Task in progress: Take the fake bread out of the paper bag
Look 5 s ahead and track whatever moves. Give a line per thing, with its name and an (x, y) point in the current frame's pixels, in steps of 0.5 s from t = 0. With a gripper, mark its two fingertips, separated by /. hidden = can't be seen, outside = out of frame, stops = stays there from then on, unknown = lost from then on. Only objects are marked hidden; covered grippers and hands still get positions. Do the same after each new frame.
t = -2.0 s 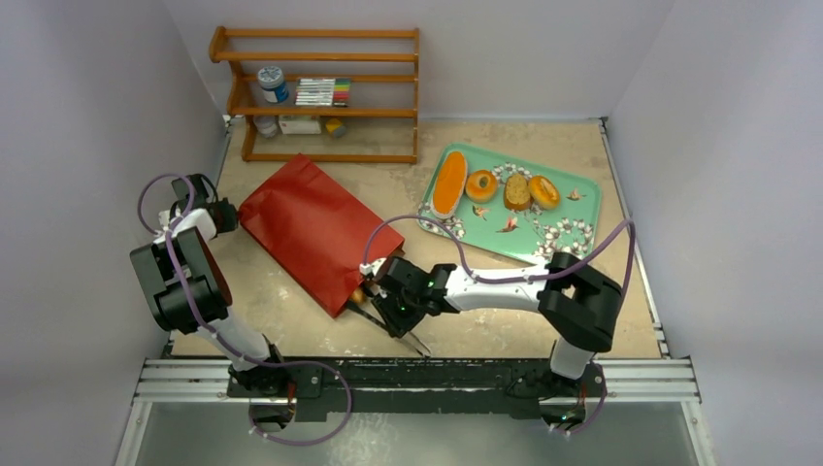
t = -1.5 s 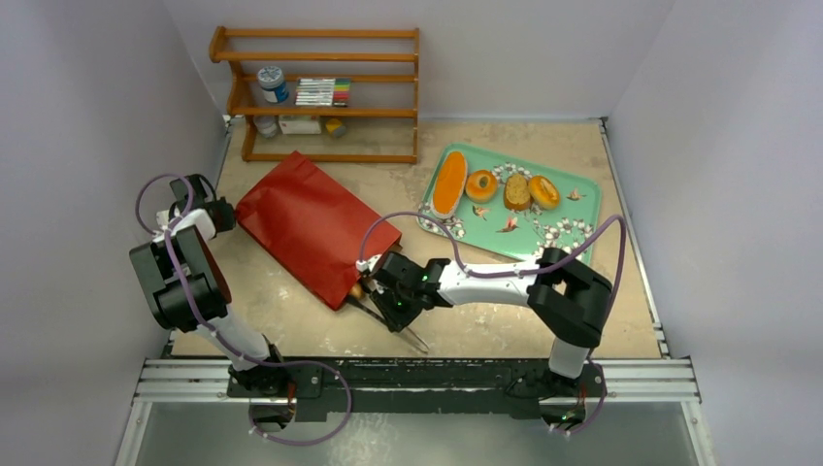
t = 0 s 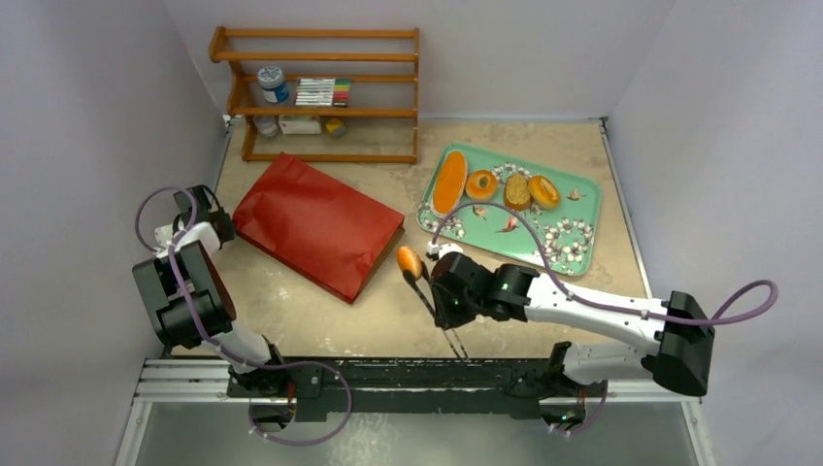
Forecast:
metal tongs with black tips: (436, 310) (458, 285) (480, 260) (484, 255) (485, 256) (487, 255) (480, 255) (428, 289) (405, 301) (400, 287) (396, 273)
small oval bread roll: (409, 263) (444, 238) (480, 213) (488, 207) stops
robot's left gripper: (229, 224)/(229, 223) (230, 228)/(230, 227) (229, 224)/(228, 223) (228, 223)/(228, 222) (228, 226)/(225, 218) (226, 230)/(222, 217) (211, 225)/(206, 210) (204, 220)/(201, 204) (205, 224)/(200, 206) (213, 233)/(209, 215) (220, 231)/(218, 212)
robot's right gripper: (438, 321)/(444, 318) (469, 255)/(476, 256) (481, 260)/(487, 261) (477, 259)/(489, 262) (479, 261)/(491, 264) (481, 257)/(493, 261) (474, 262)/(486, 264) (424, 297)/(435, 293) (407, 308)/(417, 303) (401, 306)/(410, 300) (394, 287)/(404, 281)

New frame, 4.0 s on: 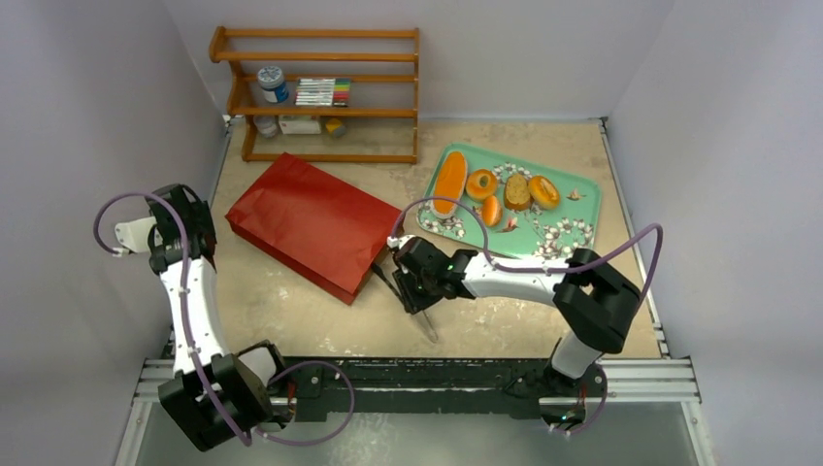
red paper bag: (316, 227) (315, 226) (314, 225) (310, 221) (303, 217) (301, 215) (303, 216) (302, 216) (302, 216) (300, 216) (292, 213)
metal tongs with black tips: (404, 301) (400, 287) (396, 272) (386, 261) (373, 254) (378, 257) (402, 270) (391, 266) (387, 265) (386, 263) (370, 250)
robot's left gripper: (205, 224)/(201, 207) (213, 233)/(210, 215) (221, 230)/(218, 212) (225, 226)/(224, 208) (236, 226)/(235, 208) (238, 222)/(238, 204) (237, 204)/(238, 187) (234, 208)/(236, 188) (228, 203)/(229, 183) (219, 190)/(223, 171) (206, 184)/(211, 165)
robot's right gripper: (407, 308)/(416, 303) (401, 307)/(410, 301) (394, 285)/(404, 279) (385, 272)/(395, 266) (372, 262)/(383, 256) (377, 260)/(379, 259) (408, 283)/(410, 282) (390, 274)/(400, 268) (391, 272)/(411, 261) (382, 265)/(398, 257) (367, 253)/(380, 246)

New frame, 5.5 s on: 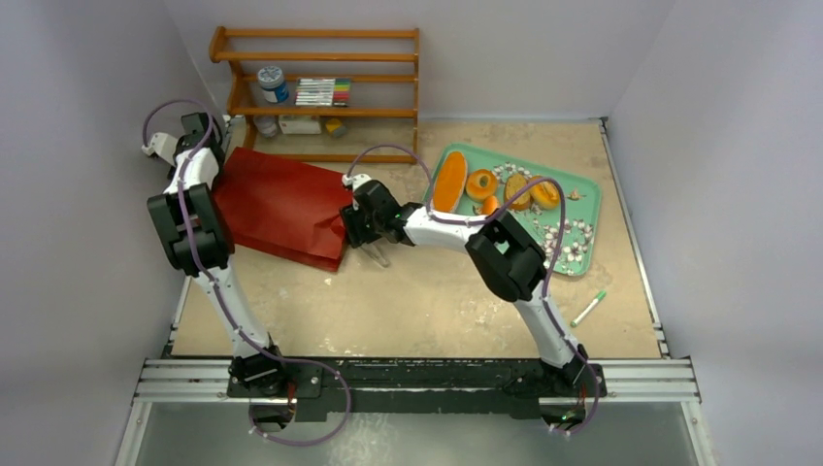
red paper bag: (283, 209) (280, 208) (290, 215) (307, 226) (313, 230) (314, 230) (317, 231) (322, 233) stops
metal tongs with black tips: (354, 236) (349, 229) (362, 245) (390, 262) (404, 268) (411, 271) (419, 275) (432, 286) (442, 294) (453, 293) (498, 221)
round orange bread bun: hidden hidden hidden hidden hidden hidden (386, 237) (397, 244) (410, 246) (427, 237) (502, 169)
robot's left gripper: (203, 188)/(210, 171) (206, 188)/(213, 172) (210, 192)/(217, 175) (219, 204)/(224, 187) (194, 178)/(196, 157) (203, 180)/(206, 157) (214, 201)/(220, 180) (243, 205)/(251, 187) (247, 199)/(256, 182) (251, 200)/(259, 184) (256, 197)/(265, 181)
robot's right gripper: (349, 240)/(366, 232) (340, 230)/(355, 223) (355, 238)/(358, 237) (392, 264)/(395, 262) (405, 271)/(407, 270) (410, 273)/(412, 271) (415, 273)/(417, 271) (426, 281)/(429, 280) (438, 289)/(441, 288) (448, 287)/(451, 286) (498, 211)/(500, 212)

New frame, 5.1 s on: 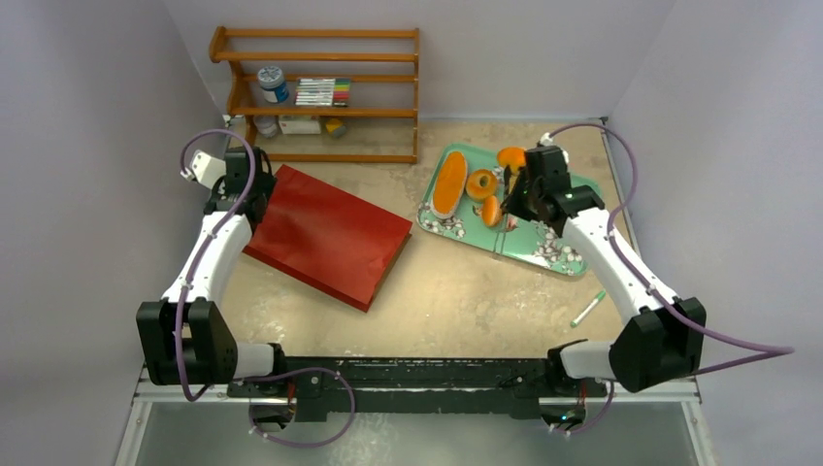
metal tongs with black tips: (505, 210) (521, 216) (537, 223) (530, 233) (532, 235) (532, 237) (530, 239) (531, 235) (490, 245) (442, 283) (414, 300)
round orange bread bun: (513, 158) (537, 175) (562, 192) (583, 193) (586, 196) stops
robot's right gripper: (504, 206)/(506, 207) (539, 208)/(541, 210) (535, 216)/(542, 230) (535, 219)/(542, 236) (535, 224)/(543, 241) (531, 222)/(541, 238) (516, 226)/(525, 237) (528, 230)/(528, 230) (490, 228)/(490, 228) (423, 283)/(423, 283) (402, 300)/(402, 300)

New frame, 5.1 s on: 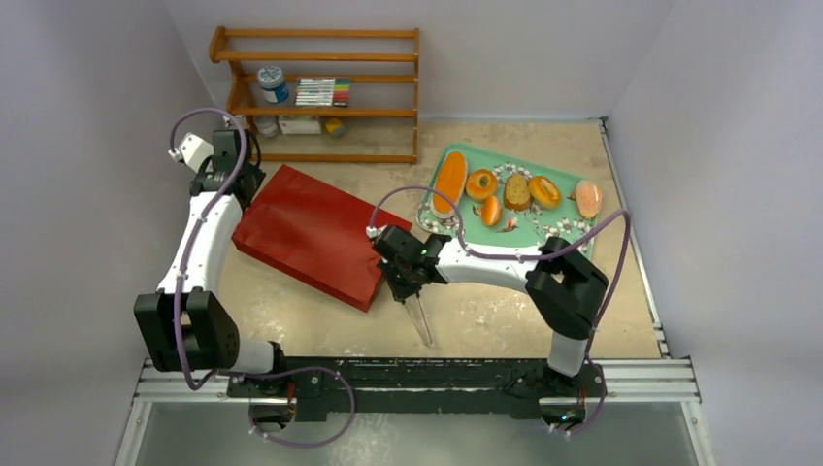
red paper bag: (321, 236) (307, 225) (291, 233) (286, 232) (277, 242) (288, 248) (302, 229) stops
metal tongs with black tips: (410, 301) (388, 273) (353, 292) (333, 287) (323, 300) (347, 301) (370, 275) (385, 288) stops
robot's left gripper: (241, 195)/(251, 180) (227, 220)/(237, 207) (227, 230)/(237, 219) (224, 222)/(236, 211) (218, 219)/(230, 209) (219, 220)/(229, 209) (224, 205)/(233, 191) (244, 224)/(252, 210) (264, 223)/(272, 211) (263, 219)/(270, 210) (343, 221)/(356, 217)
robot's right gripper: (396, 294)/(396, 294) (373, 265)/(373, 265) (338, 283)/(338, 283) (312, 281)/(312, 281) (305, 295)/(305, 295) (320, 298)/(320, 298) (363, 264)/(363, 264) (365, 295)/(374, 288) (359, 292)/(381, 278) (388, 266)/(426, 257) (392, 274)/(422, 266)

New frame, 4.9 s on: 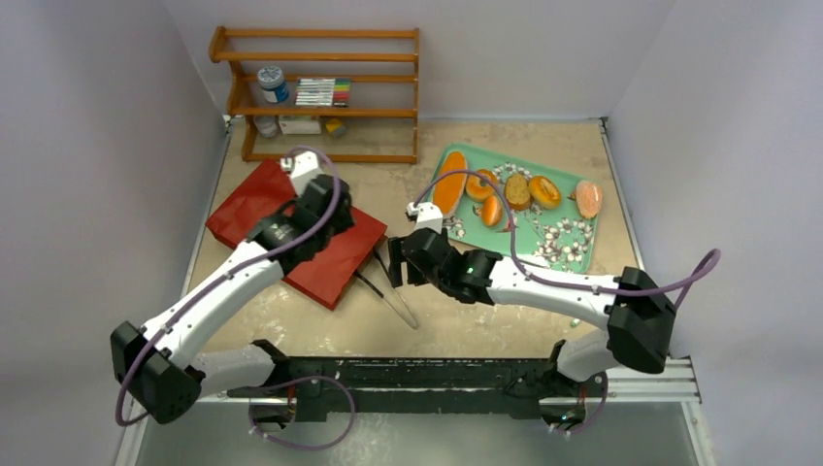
robot's left gripper: (334, 215)/(346, 210) (374, 261)/(387, 257) (357, 278)/(369, 270) (357, 288)/(368, 280) (359, 292)/(372, 283) (355, 291)/(366, 279) (365, 276)/(376, 265) (367, 281)/(378, 269) (370, 282)/(381, 271) (375, 279)/(377, 278) (373, 277)/(374, 275)
robot's right gripper: (391, 269)/(422, 262) (401, 293)/(425, 284) (400, 290)/(420, 282) (396, 292)/(413, 285) (399, 291)/(407, 288) (400, 291)/(400, 291) (400, 290)/(401, 290) (404, 290)/(404, 290) (402, 291)/(402, 291) (402, 291)/(403, 290) (394, 285)/(401, 282)

